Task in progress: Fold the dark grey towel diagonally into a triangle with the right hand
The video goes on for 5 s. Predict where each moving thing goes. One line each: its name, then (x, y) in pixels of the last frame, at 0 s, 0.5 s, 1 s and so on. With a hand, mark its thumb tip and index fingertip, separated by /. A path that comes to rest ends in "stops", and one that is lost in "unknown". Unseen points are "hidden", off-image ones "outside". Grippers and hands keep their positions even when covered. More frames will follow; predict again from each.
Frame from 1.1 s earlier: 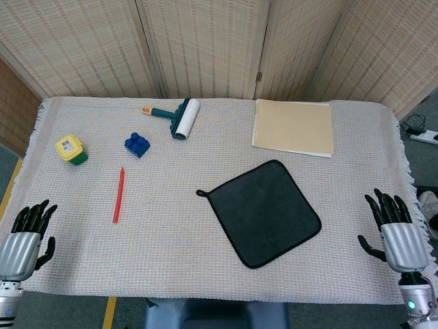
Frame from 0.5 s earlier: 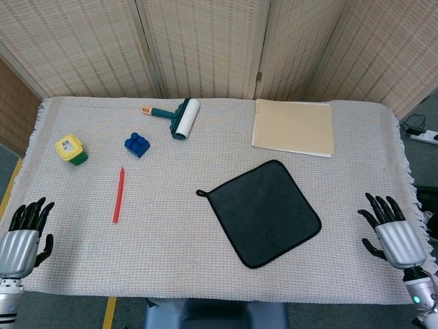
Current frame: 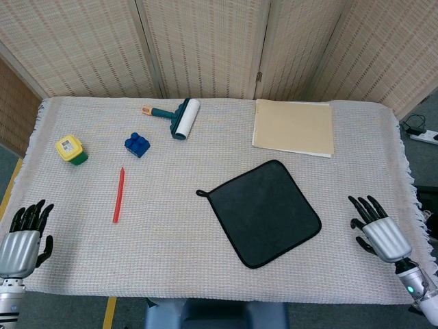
dark grey towel with yellow underside: (264, 213) (264, 213) (264, 213) (264, 213) (264, 213) (262, 212) (256, 209) (251, 208) (248, 208) stops
left robot hand: (50, 236)/(53, 205) (47, 236)/(49, 204) (45, 235)/(47, 204) (42, 235)/(45, 204) (44, 236)/(47, 204) (45, 236)/(47, 203) (42, 235)/(44, 203) (38, 234)/(38, 202) (29, 234)/(29, 200) (28, 234)/(27, 200) (26, 234)/(24, 200)
right robot hand: (357, 238)/(352, 227) (337, 232)/(332, 222) (325, 229)/(320, 219) (318, 228)/(314, 219) (318, 228)/(314, 221) (313, 223)/(309, 216) (289, 209)/(286, 202) (256, 198)/(252, 192) (236, 197)/(233, 191) (230, 196)/(227, 191) (227, 195)/(225, 190)

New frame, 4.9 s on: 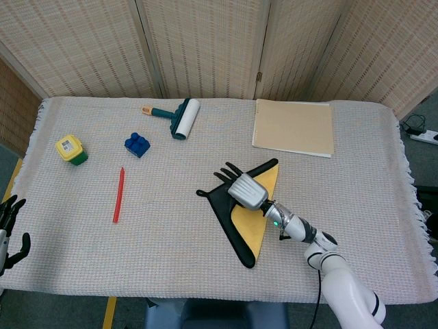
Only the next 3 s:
right robot hand: (228, 195)/(225, 191) (225, 193)/(222, 188) (218, 193)/(215, 188) (217, 192)/(213, 187) (219, 195)/(199, 177) (241, 196)/(222, 170) (271, 199)/(259, 169)

